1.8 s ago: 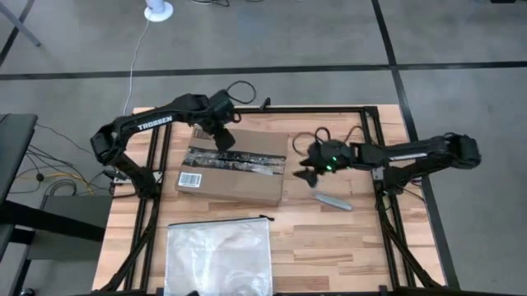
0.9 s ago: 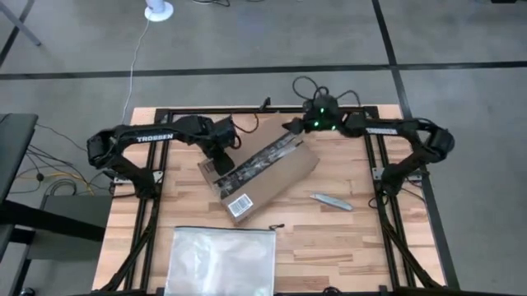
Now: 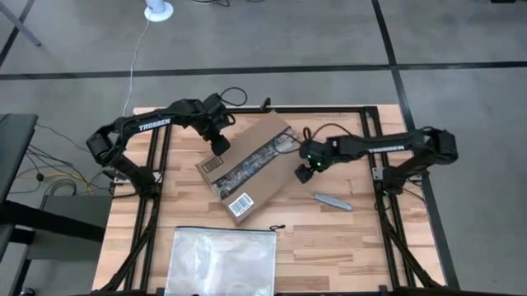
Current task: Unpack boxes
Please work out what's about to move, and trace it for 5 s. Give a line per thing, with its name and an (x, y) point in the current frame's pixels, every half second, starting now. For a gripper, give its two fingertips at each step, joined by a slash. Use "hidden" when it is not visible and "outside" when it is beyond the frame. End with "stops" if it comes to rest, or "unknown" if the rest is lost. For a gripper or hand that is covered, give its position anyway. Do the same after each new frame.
taped cardboard box: (255, 167) (260, 160) (267, 160) (268, 161) (264, 160) (254, 158) (249, 157) (249, 157) (250, 157) (255, 160) (259, 162)
left gripper: (225, 144)/(227, 141) (228, 153)/(231, 150) (227, 146)/(229, 144) (226, 128)/(229, 125) (225, 125)/(227, 122) (220, 137)/(222, 135) (217, 143)/(219, 140) (214, 140)/(217, 137) (213, 139)/(216, 136) (216, 146)/(219, 143) (219, 152)/(222, 149)
right gripper: (295, 173)/(296, 170) (295, 138)/(296, 136) (300, 145)/(302, 142) (299, 190)/(300, 187) (291, 207)/(292, 204) (290, 185)/(290, 182) (291, 173)/(292, 169) (292, 171)/(294, 168) (297, 173)/(298, 169) (315, 189)/(317, 180) (332, 205)/(335, 192)

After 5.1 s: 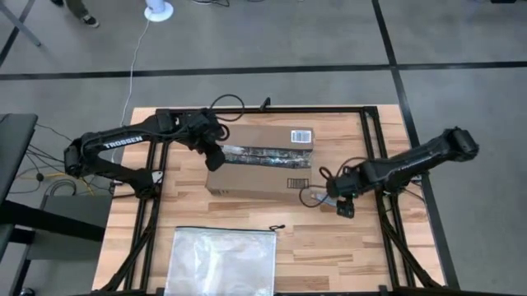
gray utility knife: (333, 201) (333, 201) (328, 193) (317, 171) (293, 162) (283, 160) (280, 160) (280, 160) (280, 160) (278, 162) (265, 145)
left gripper: (220, 154)/(222, 150) (220, 154)/(222, 150) (228, 152)/(230, 147) (249, 147)/(249, 140) (265, 161)/(266, 149) (277, 165)/(278, 151) (284, 167)/(286, 153) (286, 168)/(288, 154) (287, 168)/(288, 155) (287, 168)/(287, 159) (266, 149)/(267, 139)
right gripper: (336, 208)/(338, 194) (334, 206)/(336, 197) (329, 197)/(331, 190) (318, 177)/(321, 168) (300, 169)/(302, 160) (294, 168)/(296, 158) (291, 169)/(293, 159) (291, 169)/(292, 159) (291, 169)/(292, 159) (289, 172)/(291, 157) (311, 173)/(313, 158)

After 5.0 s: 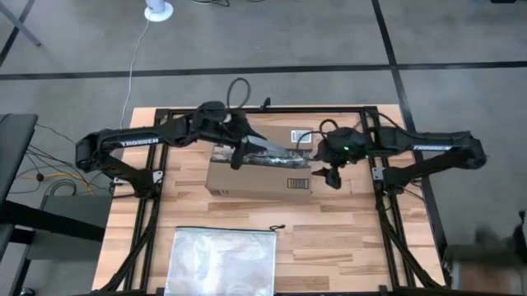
taped cardboard box: (260, 162) (260, 162) (260, 162) (260, 162) (260, 162) (260, 162) (260, 162) (257, 162) (255, 163) (251, 163) (246, 164)
gray utility knife: (265, 145) (268, 139) (271, 140) (269, 136) (269, 137) (269, 137) (269, 137) (295, 143) (321, 148) (329, 152) (324, 155)
left gripper: (266, 149)/(267, 139) (266, 143)/(268, 133) (270, 144)/(272, 134) (268, 141)/(270, 131) (268, 141)/(270, 131) (268, 142)/(270, 132) (269, 142)/(271, 132) (263, 152)/(264, 144) (257, 161)/(258, 155) (251, 165)/(252, 160) (246, 165)/(247, 160)
right gripper: (311, 173)/(313, 158) (294, 153)/(296, 138) (276, 151)/(278, 135) (270, 148)/(273, 131) (270, 146)/(273, 131) (270, 143)/(273, 132) (270, 143)/(273, 132) (295, 148)/(298, 138) (319, 153)/(323, 143) (327, 157)/(330, 147) (322, 159)/(326, 150)

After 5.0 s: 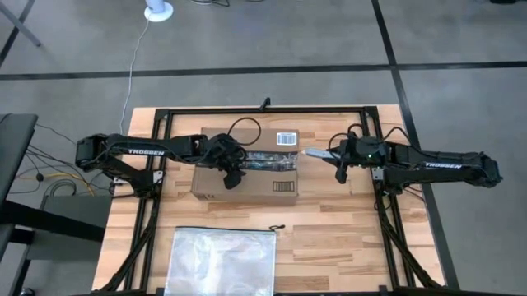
taped cardboard box: (246, 164) (242, 166) (238, 168) (233, 170) (230, 170) (228, 170) (227, 170) (226, 170) (225, 172) (223, 174) (229, 171)
gray utility knife: (324, 155) (315, 156) (310, 160) (305, 163) (301, 165) (300, 166) (299, 166) (298, 169) (296, 172) stops
left gripper: (246, 165)/(247, 160) (247, 165)/(248, 160) (254, 172)/(253, 163) (260, 179)/(259, 166) (269, 194)/(268, 178) (266, 202)/(268, 183) (261, 203)/(264, 183) (260, 205)/(263, 183) (259, 207)/(262, 185) stops
right gripper: (322, 159)/(326, 150) (314, 160)/(318, 151) (310, 164)/(313, 155) (306, 167)/(308, 158) (302, 170)/(305, 161) (301, 171)/(304, 162) (301, 171)/(303, 162) (300, 173)/(302, 164) (298, 178)/(301, 168) stops

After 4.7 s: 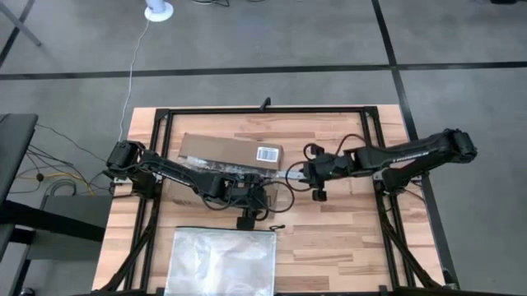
taped cardboard box: (225, 173) (232, 169) (236, 166) (238, 165) (245, 162) (259, 155) (268, 151) (271, 151) stops
gray utility knife: (294, 175) (299, 175) (302, 177) (304, 180) (308, 182) (316, 179) (322, 177) (327, 176) (331, 174) (333, 171) (336, 174)
left gripper: (258, 209)/(261, 187) (259, 208)/(263, 187) (260, 209)/(264, 188) (258, 211)/(263, 190) (260, 210)/(263, 190) (265, 206)/(265, 185) (272, 202)/(269, 181) (282, 196)/(278, 176) (289, 192)/(284, 174) stops
right gripper: (298, 181)/(300, 171) (303, 180)/(304, 171) (306, 181)/(307, 172) (308, 185)/(308, 175) (311, 186)/(311, 177) (318, 184)/(317, 175) (324, 183)/(323, 173) (328, 181)/(327, 171) (331, 178)/(331, 169) (334, 176)/(334, 166) (335, 179)/(337, 170)

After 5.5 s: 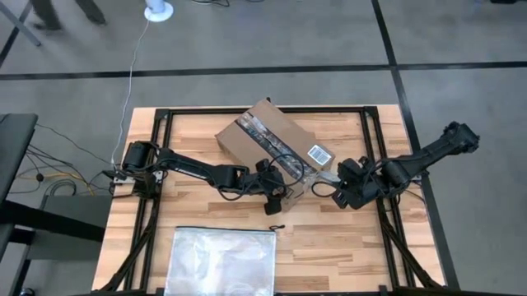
taped cardboard box: (274, 151) (270, 155) (268, 155) (262, 154) (258, 154) (256, 155) (258, 154) (261, 154) stops
gray utility knife: (334, 179) (333, 187) (329, 183) (317, 186) (312, 190) (311, 192) (310, 191) (312, 187) (314, 186) (320, 190) (321, 192)
left gripper: (291, 192)/(285, 175) (274, 197)/(272, 176) (265, 212)/(265, 192) (272, 208)/(271, 188) (271, 205)/(268, 184) (248, 210)/(241, 191) (241, 214)/(234, 196) (248, 213)/(240, 195) (251, 212)/(242, 194) stops
right gripper: (333, 184)/(338, 175) (330, 190)/(333, 182) (326, 187)/(330, 178) (316, 192)/(318, 182) (311, 196)/(313, 186) (310, 197)/(312, 188) (309, 196)/(311, 187) (310, 192)/(313, 182) (313, 191)/(316, 182) (318, 194)/(321, 186) (319, 196)/(324, 188)

